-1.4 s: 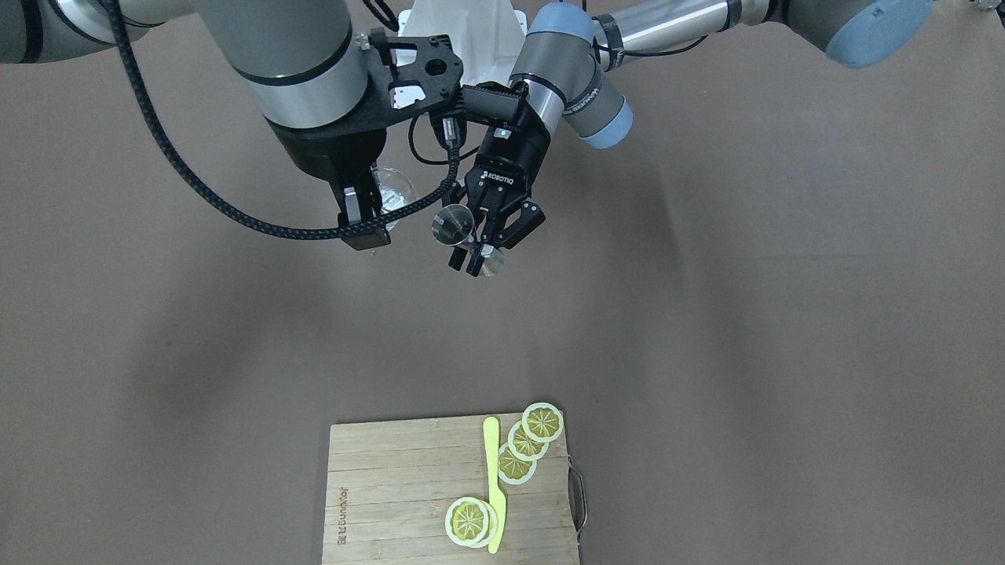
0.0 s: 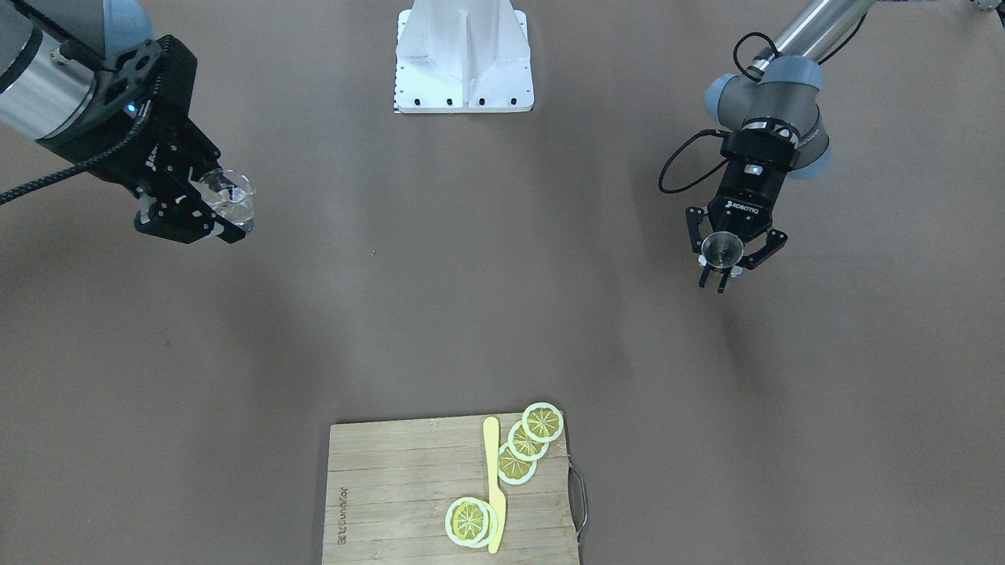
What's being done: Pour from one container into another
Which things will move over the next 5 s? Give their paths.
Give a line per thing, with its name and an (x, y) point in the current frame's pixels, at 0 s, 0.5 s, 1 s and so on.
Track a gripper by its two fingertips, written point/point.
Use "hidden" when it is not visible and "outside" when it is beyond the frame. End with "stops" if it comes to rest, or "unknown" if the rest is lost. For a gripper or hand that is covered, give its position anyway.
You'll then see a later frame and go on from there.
small clear glass cup: (228, 198) (171, 223) (118, 249) (96, 274) (140, 299) (186, 323) (214, 336) (224, 336) (230, 333) (235, 330) (237, 330)
steel double-cone jigger: (724, 254) (784, 240) (842, 225) (862, 200) (868, 202) (875, 204) (877, 209) (876, 213) stops
robot's left gripper: (716, 292)/(702, 287) (784, 280)/(770, 275) (835, 253)/(822, 249) (859, 224)/(847, 223) (873, 220)/(862, 219) (878, 227)/(867, 228) (883, 232)/(871, 233) (884, 234)/(872, 235) (890, 232)/(860, 234) (892, 224)/(845, 226) (916, 202)/(868, 201)
robot's right gripper: (246, 201)/(244, 234) (182, 216)/(176, 248) (141, 242)/(135, 272) (122, 267)/(115, 296) (146, 314)/(139, 344) (206, 333)/(200, 361) (234, 328)/(228, 355) (238, 326)/(233, 354) (245, 326)/(240, 353) (252, 322)/(245, 350) (250, 307)/(237, 358)

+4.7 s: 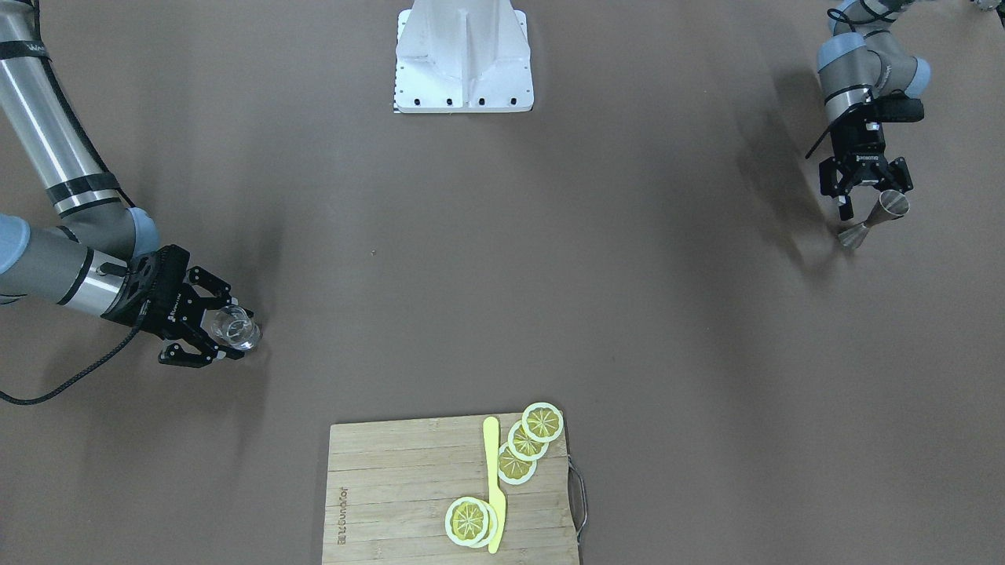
robot's left gripper: (896, 219)/(849, 220) (920, 195)/(872, 192) (924, 192)/(876, 186) (938, 202)/(886, 196) (977, 241)/(913, 231) outside outside outside outside outside outside
robot's right gripper: (252, 319)/(244, 351) (249, 307)/(236, 358) (249, 299)/(233, 353) (235, 283)/(214, 338) (131, 319)/(85, 376) (32, 359)/outside outside outside outside outside outside

